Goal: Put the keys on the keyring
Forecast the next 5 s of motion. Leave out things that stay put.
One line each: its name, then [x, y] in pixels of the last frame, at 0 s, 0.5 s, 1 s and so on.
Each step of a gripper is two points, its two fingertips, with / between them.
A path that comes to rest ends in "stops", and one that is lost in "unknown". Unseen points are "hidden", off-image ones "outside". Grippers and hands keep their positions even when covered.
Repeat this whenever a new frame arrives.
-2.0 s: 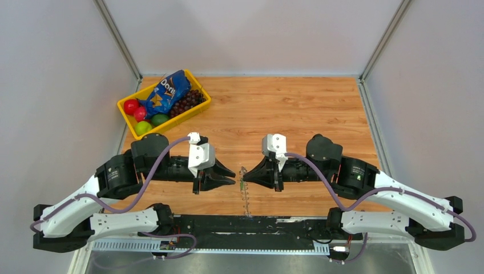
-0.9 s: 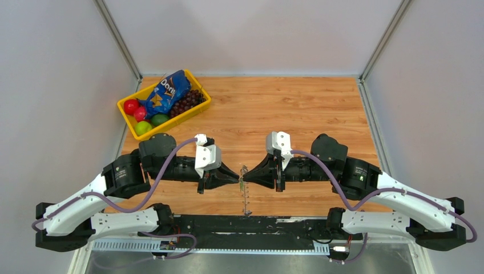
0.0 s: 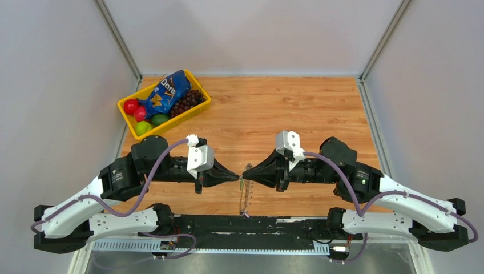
large metal keyring: [247, 188] [243, 184] [242, 186] [240, 187] [240, 187] [240, 188] [242, 189] [241, 190] [239, 192] stops
green-tagged key: [241, 183] [239, 180] [238, 179] [236, 181] [234, 185] [239, 184] [239, 185] [237, 187] [234, 188] stops
blue-tagged key: [246, 214] [245, 209] [239, 212] [239, 215] [236, 213] [236, 211] [240, 212] [239, 213] [236, 214] stops
robot's right gripper: [243, 175]/[243, 175] [240, 170]/[240, 170] [238, 171]/[238, 171] [237, 172]/[237, 172] [235, 173]/[235, 173] [239, 176]/[239, 173] [250, 177]/[253, 163] [246, 183]/[249, 170] [239, 185]/[242, 172] [236, 187]/[237, 176] [233, 185]/[233, 181]

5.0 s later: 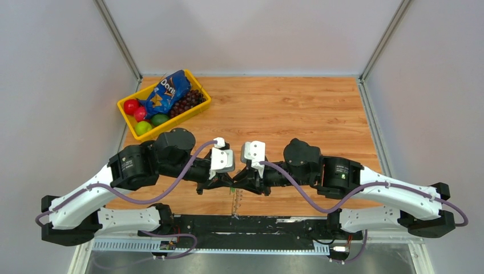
large metal keyring: [237, 193] [235, 193] [238, 192] [240, 191] [240, 188] [240, 186] [240, 185] [240, 185] [239, 180] stops
green-tagged key: [231, 189] [230, 189] [234, 187] [235, 188] [237, 185] [237, 183] [237, 182] [237, 180] [236, 175] stops
blue-tagged key: [235, 216] [235, 216] [237, 216] [239, 216] [238, 213] [238, 211] [237, 211] [237, 210] [237, 206] stops
robot's left gripper: [233, 185]/[233, 185] [233, 186]/[233, 186] [231, 173]/[232, 183] [234, 171]/[235, 181] [235, 174]/[235, 183] [236, 175]/[236, 180] [236, 177]/[236, 177] [235, 175]/[235, 175] [235, 174]/[235, 175] [234, 171]/[234, 177] [221, 161]/[222, 176]
robot's right gripper: [233, 184]/[233, 181] [233, 183]/[233, 183] [236, 183]/[236, 183] [237, 181]/[237, 181] [239, 177]/[239, 177] [238, 175]/[238, 175] [238, 173]/[238, 173] [237, 170]/[237, 170] [236, 164]/[236, 164] [234, 162]/[234, 162] [236, 166]/[236, 166]

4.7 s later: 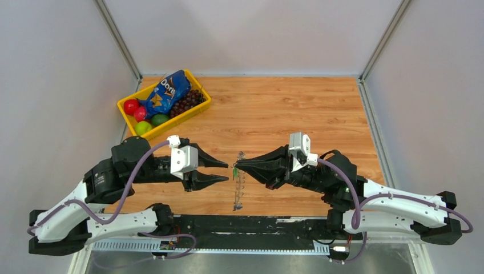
large metal keyring: [240, 179] [244, 177] [250, 174] [268, 168] [274, 166] [260, 172] [243, 178] [248, 177] [254, 175] [249, 176] [243, 177]
green-tagged key: [235, 173] [241, 170] [246, 167] [263, 157] [274, 151] [260, 158] [245, 167] stops
blue-tagged key: [237, 207] [242, 207] [249, 205] [266, 202] [263, 204] [251, 210] [240, 215] [248, 214] [256, 210] [249, 211] [241, 212]
robot's left gripper: [228, 167]/[229, 178] [224, 158]/[225, 174] [226, 154]/[227, 171] [224, 151]/[226, 169] [225, 148]/[226, 167] [224, 141]/[226, 163] [235, 138]/[235, 162] [239, 150]/[238, 167] [244, 152]/[242, 169] [241, 152]/[240, 168] [241, 158]/[240, 162]
robot's right gripper: [236, 164]/[236, 164] [238, 166]/[238, 166] [251, 159]/[251, 159] [268, 151]/[268, 151] [288, 142]/[288, 142] [265, 153]/[265, 153] [248, 159]/[248, 159] stops

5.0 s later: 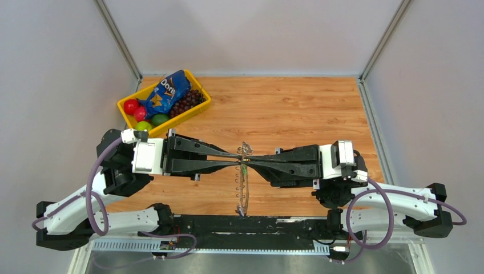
large metal keyring: [243, 177] [247, 176] [250, 175] [248, 171] [248, 169] [246, 167] [251, 166] [259, 169] [249, 176] [249, 179] [257, 183]
green-tagged key: [244, 169] [245, 163] [246, 157] [245, 155] [243, 151] [243, 149] [249, 151] [255, 157] [251, 164] [244, 168] [244, 168]
blue-tagged key: [240, 212] [243, 212] [245, 211] [245, 207] [245, 206] [244, 203] [249, 204] [258, 208] [242, 212] [248, 216] [269, 228]
robot's left gripper: [241, 159]/[240, 161] [242, 159]/[242, 159] [242, 157]/[242, 157] [242, 156]/[242, 156] [240, 151]/[240, 151] [241, 150]/[241, 150] [247, 147]/[247, 155] [243, 143]/[243, 166] [240, 141]/[238, 167] [247, 148]/[245, 165] [243, 157]/[243, 159]
robot's right gripper: [247, 159]/[247, 159] [249, 157]/[249, 157] [251, 156]/[251, 156] [250, 155]/[250, 155] [247, 149]/[247, 149] [246, 145]/[246, 145] [250, 143]/[250, 143] [263, 144]/[263, 144] [254, 157]/[254, 157] [247, 161]/[247, 161] [246, 160]/[246, 160]

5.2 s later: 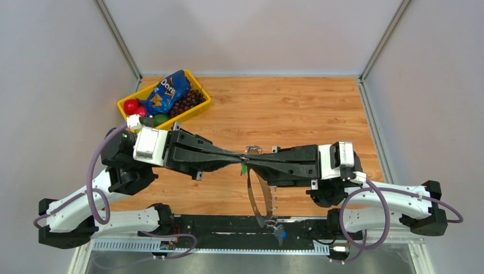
large metal keyring: [260, 185] [240, 170] [237, 183] [232, 176] [232, 184] [233, 189] [234, 187] [233, 185] [235, 190] [242, 180] [242, 176]
green-tagged key: [244, 168] [241, 162] [233, 171] [229, 175] [229, 179] [229, 181] [228, 182] [228, 182] [230, 182] [236, 175] [241, 165]
blue-tagged key: [279, 234] [223, 199] [238, 217] [228, 196] [233, 209] [239, 219] [239, 212] [233, 207] [240, 214] [250, 203] [242, 206]
robot's left gripper: [243, 157]/[243, 157] [241, 152]/[241, 152] [236, 163]/[236, 163] [231, 168]/[231, 168] [231, 172]/[231, 172] [231, 175]/[231, 175] [231, 175]/[231, 175] [231, 175]/[231, 175] [229, 175]/[229, 175] [212, 166]/[213, 174] [224, 158]/[225, 167]
robot's right gripper: [246, 159]/[246, 159] [259, 159]/[261, 134] [261, 155]/[267, 134] [247, 176]/[251, 158] [235, 182]/[236, 166] [232, 178]/[232, 168] [232, 176]/[232, 170] [231, 175]/[231, 172] [231, 173]/[231, 173] [240, 169]/[240, 169] [246, 155]/[246, 155]

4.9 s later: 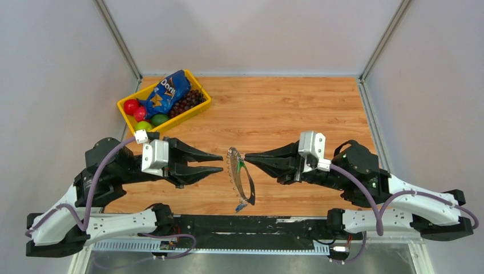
large metal keyring: [241, 176] [245, 174] [241, 173] [240, 173] [239, 177] [240, 176] [240, 173] [238, 173] [234, 168] [233, 170] [235, 172]
green-tagged key: [240, 165] [241, 164] [237, 168] [235, 167] [235, 167] [237, 164] [238, 162] [235, 163] [231, 163] stops
blue-tagged key: [240, 207] [255, 205] [252, 200] [248, 199] [245, 208] [247, 210] [247, 206] [249, 202] [240, 198] [239, 203] [239, 207]
robot's left gripper: [224, 159]/[224, 168] [228, 151]/[229, 166] [229, 150]/[230, 165] [233, 155]/[233, 165] [234, 160]/[234, 161] [232, 160]/[232, 161] [233, 160]/[233, 161] [222, 150]/[223, 169] [230, 152]/[231, 166] [231, 154]/[231, 162] [232, 156]/[232, 156]
robot's right gripper: [245, 157]/[245, 157] [248, 155]/[248, 155] [242, 158]/[242, 158] [239, 157]/[239, 157] [240, 156]/[240, 156] [242, 154]/[242, 154] [241, 150]/[241, 150] [238, 152]/[238, 152] [236, 151]/[236, 151] stops

